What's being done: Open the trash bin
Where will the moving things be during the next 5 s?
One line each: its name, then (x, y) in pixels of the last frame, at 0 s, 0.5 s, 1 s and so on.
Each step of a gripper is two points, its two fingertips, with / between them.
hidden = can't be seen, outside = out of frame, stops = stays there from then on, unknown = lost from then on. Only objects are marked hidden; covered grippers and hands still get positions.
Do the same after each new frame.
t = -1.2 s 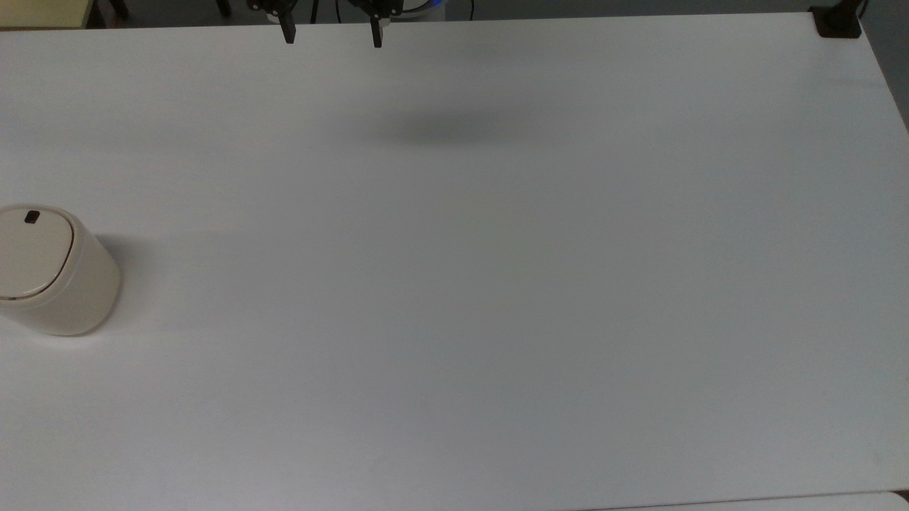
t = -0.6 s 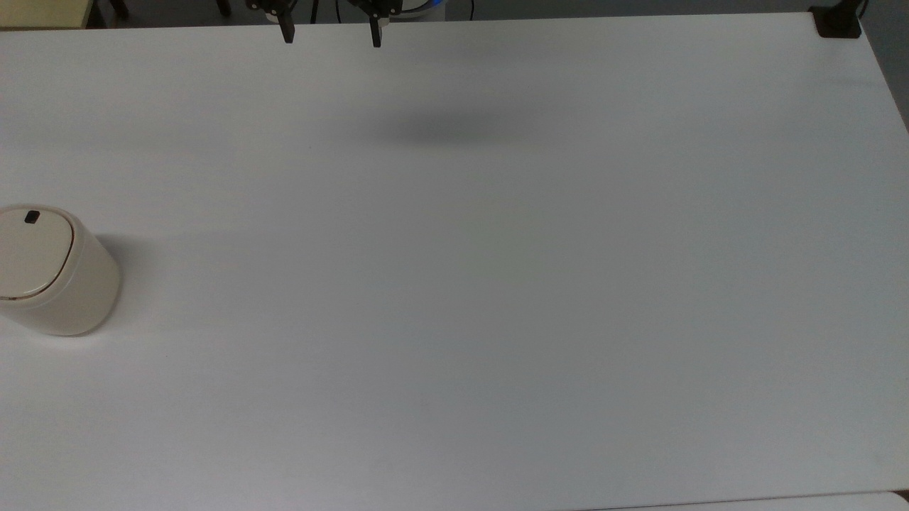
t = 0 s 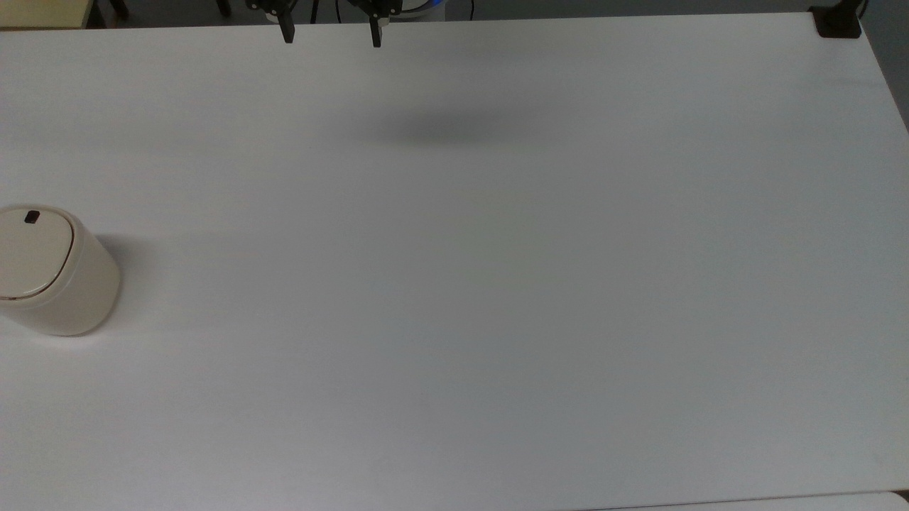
gripper: (296, 42)/(375, 46) (295, 42)/(373, 46) (273, 41)/(353, 43) (181, 61)/(230, 69) (92, 140)/(94, 140) (33, 192)/(33, 193) (22, 217)/(23, 218) (24, 222)/(24, 222) (14, 178)/(14, 178) (151, 109)/(152, 110) (315, 26)/(351, 31)

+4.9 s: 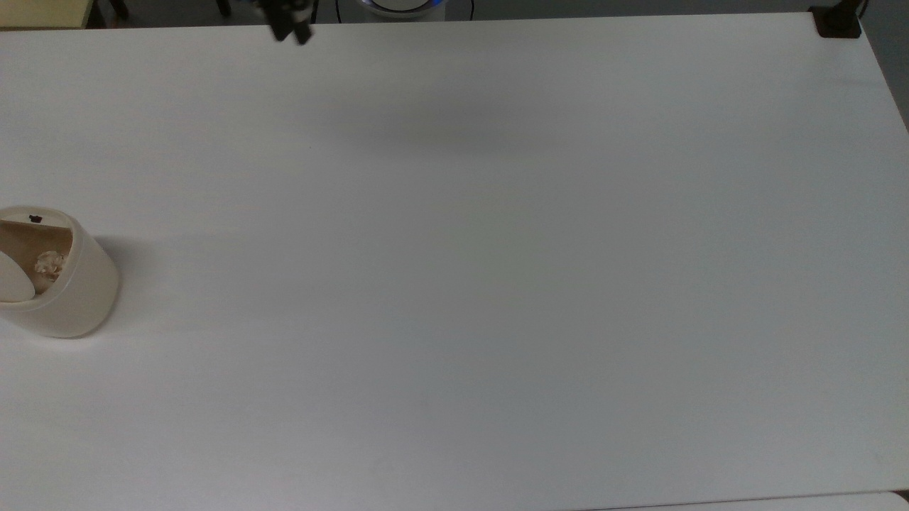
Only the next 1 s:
gripper: (287, 44)/(304, 47) (321, 20)/(397, 29) (287, 50)/(368, 52)

